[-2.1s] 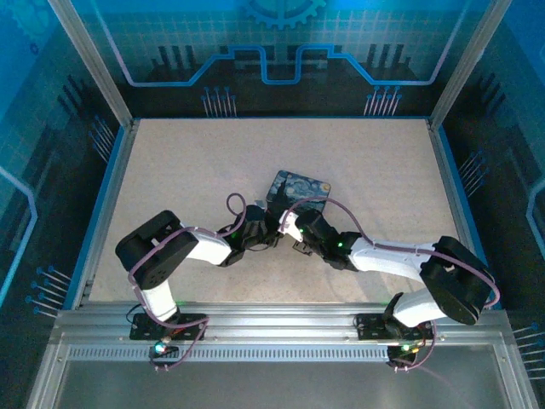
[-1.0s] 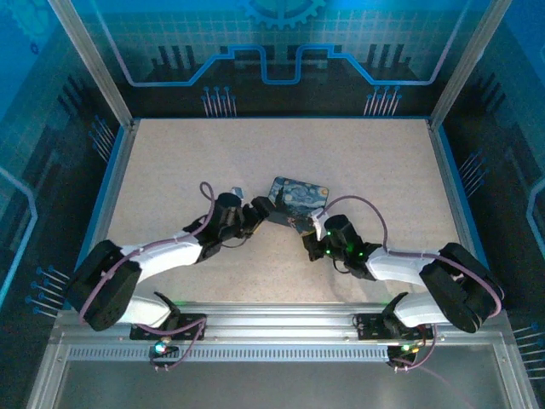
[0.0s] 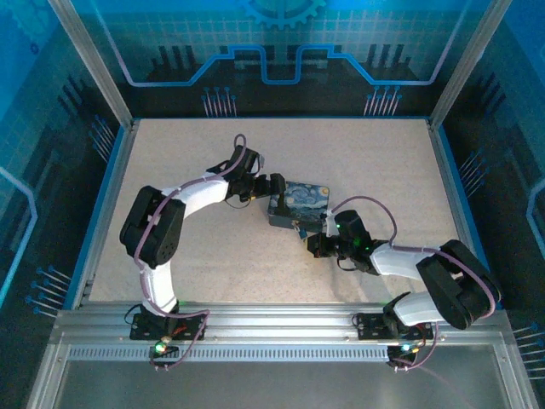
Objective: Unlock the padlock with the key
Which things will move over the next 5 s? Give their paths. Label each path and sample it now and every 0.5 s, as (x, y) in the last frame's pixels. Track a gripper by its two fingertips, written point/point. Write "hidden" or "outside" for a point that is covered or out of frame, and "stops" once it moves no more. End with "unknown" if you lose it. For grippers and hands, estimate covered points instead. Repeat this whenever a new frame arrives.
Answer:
Starry Night tin box: (298, 205) (298, 205) (298, 205) (298, 205) (297, 206) (291, 206) stops
small silver key: (306, 240) (306, 240) (306, 240) (306, 240) (307, 241) (307, 239) (305, 239) (304, 240) (304, 240) (296, 243) (291, 242)
robot's left gripper: (258, 194)/(281, 188) (247, 198)/(270, 191) (236, 208)/(260, 200) (256, 188)/(279, 181) (263, 193)/(287, 187) (248, 200)/(270, 192) (247, 200)/(269, 192) (244, 203)/(266, 195) stops
robot's right gripper: (307, 242)/(307, 242) (308, 243)/(308, 243) (307, 242)/(307, 242) (308, 243)/(308, 243) (308, 243)/(308, 243) (308, 243)/(308, 243) (310, 241)/(314, 242) (304, 226)/(313, 227) (295, 226)/(304, 227) (289, 230)/(297, 230) (289, 230)/(296, 230)

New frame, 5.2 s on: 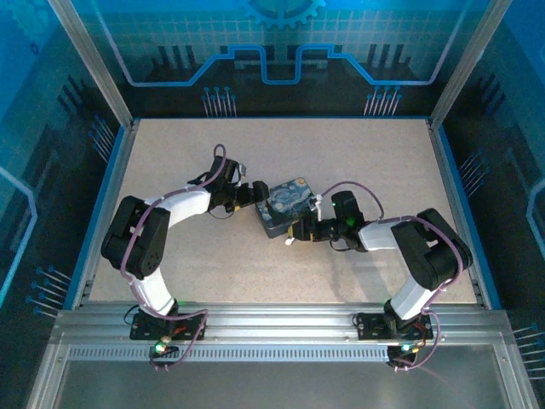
small blue padlock: (293, 236) (293, 236) (292, 236) (291, 236) (291, 236) (291, 236) (292, 234) (294, 230) (300, 223) (312, 229) (320, 239)
small silver key: (289, 242) (288, 241) (287, 241) (286, 242) (286, 243) (286, 243) (286, 239) (289, 237) (295, 229) (306, 237) (315, 247)
robot's left gripper: (244, 203)/(266, 196) (244, 203)/(266, 196) (244, 203)/(266, 196) (244, 204)/(265, 195) (244, 204)/(265, 196) (243, 205)/(264, 197) (241, 208)/(263, 199) (241, 210)/(262, 201) (241, 210)/(263, 201) (239, 209)/(261, 200) (215, 194)/(241, 187)
robot's right gripper: (289, 231)/(297, 231) (291, 229)/(298, 229) (289, 228)/(296, 227) (291, 231)/(296, 230) (293, 231)/(295, 231) (294, 230)/(295, 230) (296, 228)/(296, 228) (298, 225)/(298, 225) (304, 218)/(304, 218) (313, 217)/(313, 217) (325, 240)/(325, 240)

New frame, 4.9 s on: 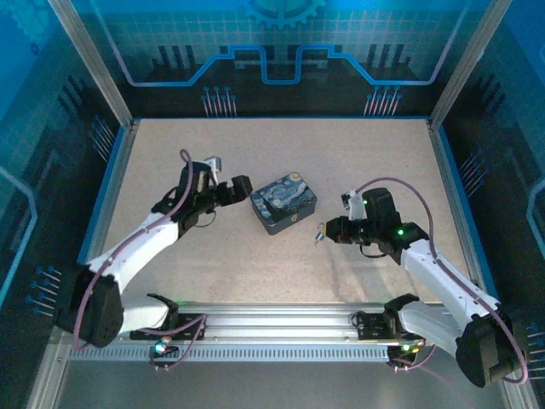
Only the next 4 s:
small blue padlock: (321, 234) (317, 256) (313, 269) stops
small silver key: (316, 243) (313, 265) (310, 278) stops
robot's left gripper: (223, 191)/(248, 184) (201, 194)/(227, 187) (200, 196)/(227, 188) (198, 195)/(225, 187) (179, 191)/(208, 182) (170, 191)/(203, 187) (174, 199)/(205, 197) (183, 192)/(213, 194) (175, 189)/(204, 188)
robot's right gripper: (324, 229)/(324, 229) (318, 261)/(318, 261) (313, 261)/(314, 262) (316, 243)/(322, 244) (342, 210)/(369, 208) (355, 214)/(385, 210) (353, 200)/(382, 196) (353, 188)/(381, 185) (352, 190)/(381, 186)

